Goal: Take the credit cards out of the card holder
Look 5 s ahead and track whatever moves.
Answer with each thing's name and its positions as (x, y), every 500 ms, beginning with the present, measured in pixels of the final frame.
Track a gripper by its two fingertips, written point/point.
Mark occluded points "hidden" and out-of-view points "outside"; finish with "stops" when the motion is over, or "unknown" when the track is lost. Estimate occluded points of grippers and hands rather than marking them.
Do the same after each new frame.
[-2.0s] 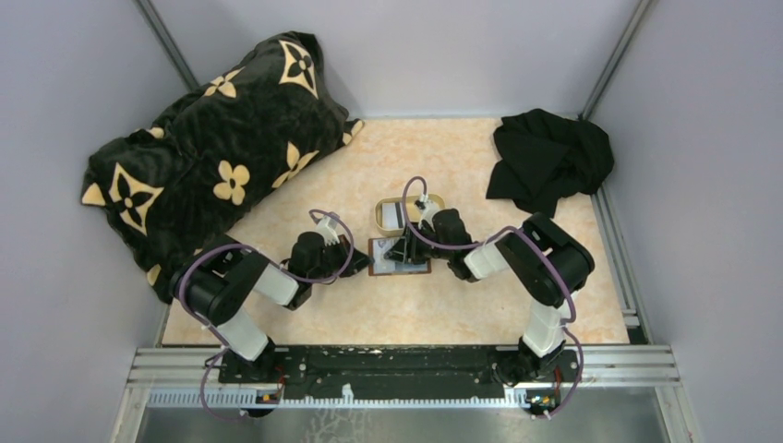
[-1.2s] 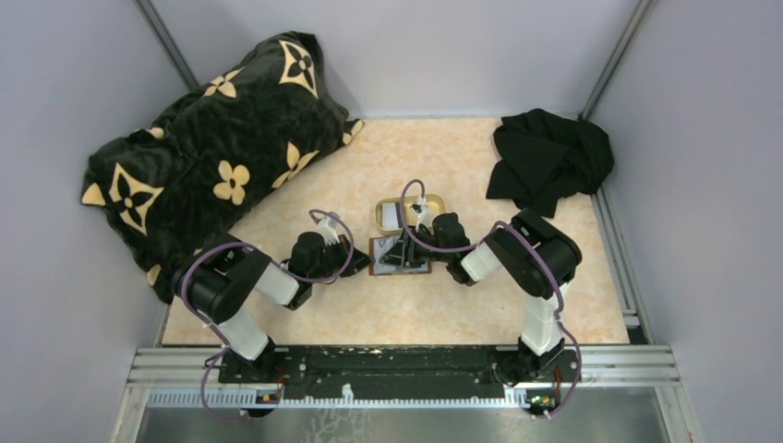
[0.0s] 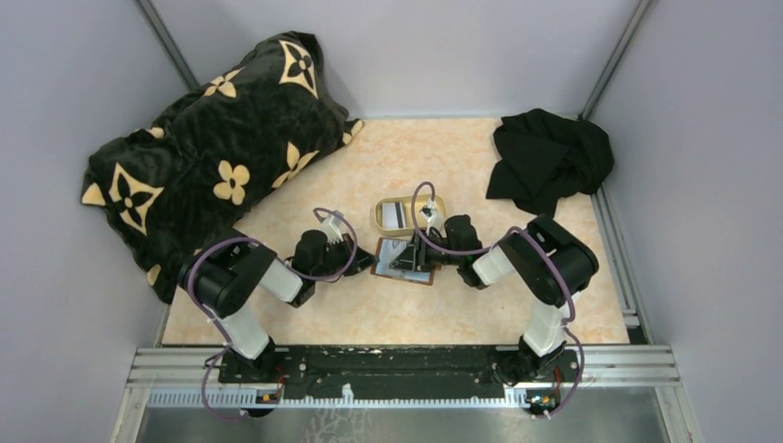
silver patterned credit card: (395, 257) (402, 258) (410, 253) (418, 237) (408, 214) (400, 210) (397, 214) (395, 215) stops
robot's right gripper: (390, 265)/(394, 264) (398, 267)/(402, 266) (407, 264)/(407, 264) (428, 250)/(428, 250) (413, 221)/(413, 221) (405, 216)/(405, 216) (403, 223)/(405, 224) (408, 219)/(411, 219) (408, 207)/(409, 207) (401, 210)/(402, 210) (405, 205)/(406, 205)

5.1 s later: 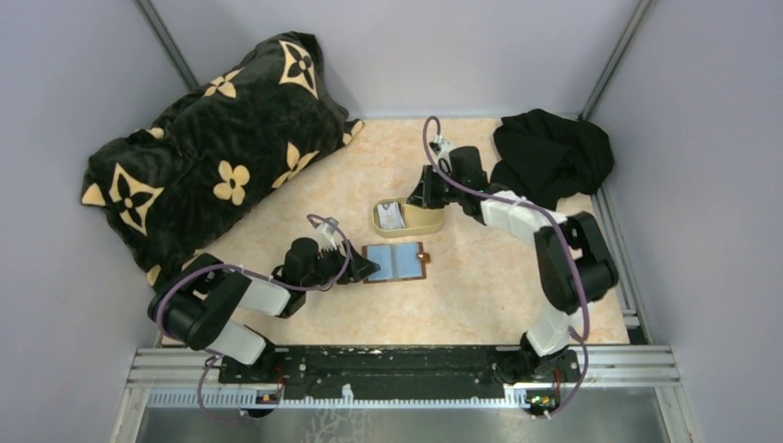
robot's left gripper: (366, 266)/(377, 266) (368, 271)/(369, 271) (370, 269)/(370, 269) (379, 257)/(379, 257) (385, 262)/(385, 262) (373, 258)/(387, 256) (369, 258)/(382, 257) (379, 267)/(379, 267) stops
robot's right gripper: (408, 201)/(409, 201) (417, 259)/(417, 259) (413, 260)/(413, 260) (409, 260)/(409, 260) (409, 260)/(409, 260) (416, 263)/(416, 263) (419, 265)/(419, 265) (414, 263)/(414, 263) (405, 260)/(405, 260) (387, 269)/(387, 269) (388, 264)/(388, 264)

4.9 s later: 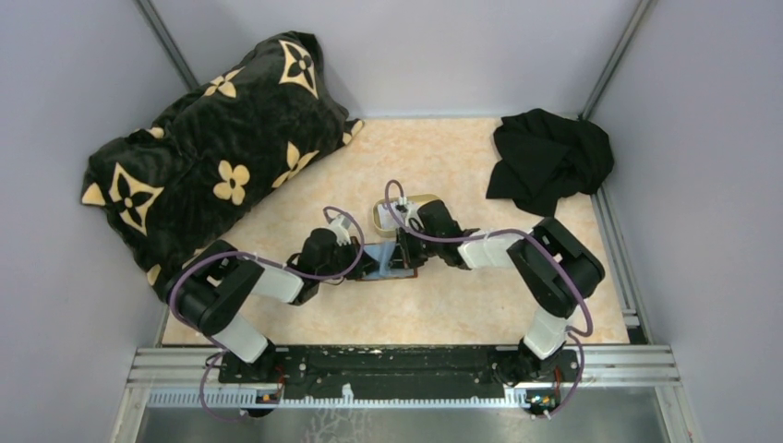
brown card holder with blue sleeves: (387, 261) (387, 261) (384, 259) (384, 259) (384, 258) (383, 258) (379, 259) (371, 265) (365, 275) (377, 276) (377, 279)
robot's left gripper: (381, 266)/(381, 266) (374, 272)/(374, 272) (376, 270)/(376, 270) (379, 268)/(379, 268) (380, 267)/(380, 267) (380, 267)/(380, 267) (380, 268)/(380, 268) (380, 269)/(380, 269) (379, 278)/(379, 278) (361, 269)/(361, 269) (353, 265)/(353, 265)
robot's right gripper: (387, 267)/(387, 267) (414, 263)/(414, 263) (414, 268)/(414, 268) (412, 266)/(412, 266) (412, 265)/(412, 265) (407, 261)/(407, 261) (399, 255)/(399, 255) (392, 252)/(392, 252) (373, 270)/(373, 270) (366, 285)/(366, 285) (372, 286)/(372, 286)

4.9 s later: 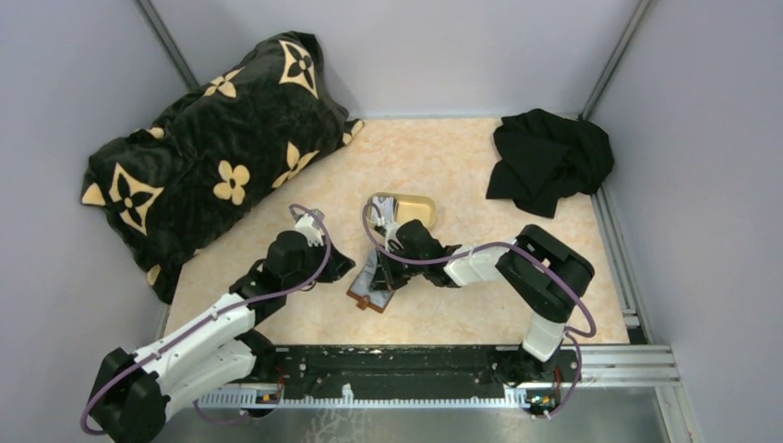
brown card holder with blue sleeves: (377, 279) (378, 278) (382, 278) (385, 274) (389, 270) (393, 265) stops
silver patterned credit card: (384, 268) (385, 267) (388, 266) (395, 266) (400, 265) (405, 261) (406, 261) (405, 260) (405, 260) (405, 261) (397, 261)
silver patterned credit card: (371, 291) (372, 290) (376, 289) (374, 283) (375, 276) (378, 270) stops
robot's left gripper: (353, 262)/(353, 262) (360, 278)/(360, 278) (376, 303)/(376, 303) (366, 296)/(366, 296) (365, 278)/(366, 278) (374, 269)/(379, 269) (378, 271)/(383, 271) (390, 273)/(394, 273) (391, 270)/(395, 268) (395, 268)/(395, 268) (385, 271)/(385, 271)
robot's right gripper: (369, 288)/(369, 288) (390, 264)/(390, 264) (405, 254)/(405, 254) (410, 264)/(410, 264) (413, 268)/(413, 268) (409, 258)/(409, 258) stops

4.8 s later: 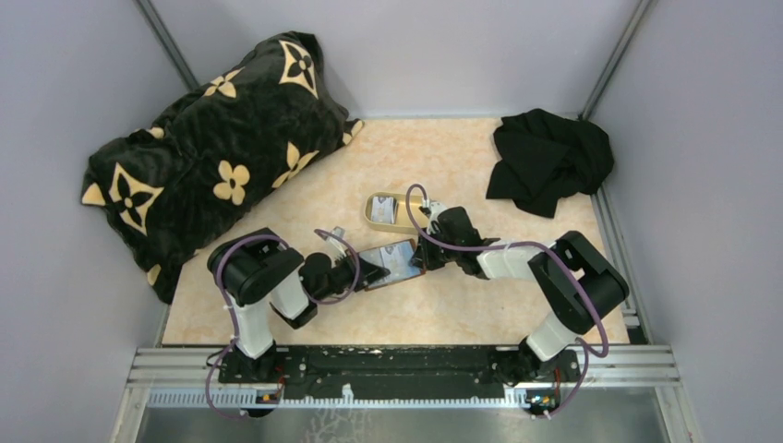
silver patterned credit card: (399, 261) (393, 263) (388, 264) (388, 264) (387, 264) (373, 250) (372, 252) (378, 252) (384, 246) (388, 227) (387, 207)
robot's left gripper: (388, 269)/(388, 269) (382, 272)/(382, 272) (376, 274)/(376, 274) (379, 271)/(383, 268) (384, 271)/(384, 271) (365, 267)/(365, 267) (365, 258)/(365, 258) (375, 259)/(375, 259) (378, 257)/(378, 257) (365, 250)/(370, 249) (350, 255)/(358, 253)
robot's right gripper: (411, 262)/(411, 262) (410, 262)/(410, 262) (410, 261)/(410, 261) (409, 261)/(409, 261) (409, 261)/(409, 261) (409, 261)/(409, 261) (403, 252)/(408, 250) (393, 246)/(396, 243) (390, 249)/(390, 249) (398, 230)/(398, 230) (392, 204)/(392, 204)

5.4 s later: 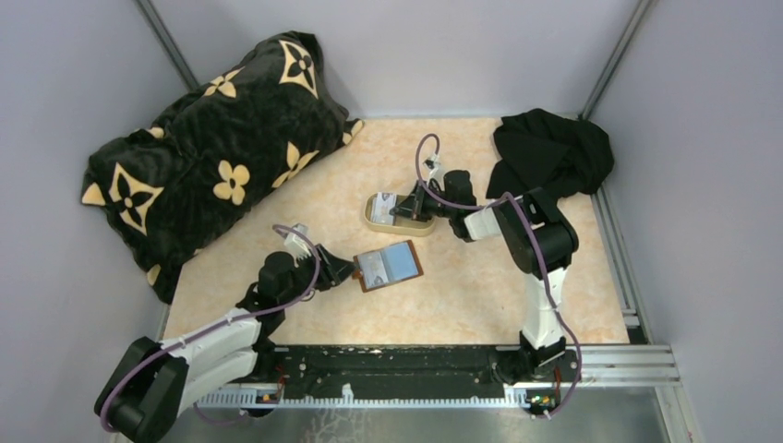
brown card holder with blue sleeves: (389, 266) (389, 266) (389, 266) (389, 266) (389, 266) (389, 266) (389, 266) (382, 276) stops
robot's left gripper: (349, 268)/(358, 265) (352, 267)/(361, 265) (359, 272)/(367, 270) (369, 275)/(373, 273) (374, 274)/(375, 273) (375, 274)/(376, 273) (376, 274)/(378, 273) (377, 276)/(378, 275) (369, 282)/(370, 281) (352, 289)/(355, 288) (355, 291)/(358, 289)
robot's right gripper: (391, 211)/(391, 211) (391, 213)/(397, 214) (402, 194)/(406, 193) (394, 256)/(399, 254) (390, 263)/(396, 261) (384, 265)/(389, 263) (381, 265)/(386, 263) (375, 276)/(379, 274) stops

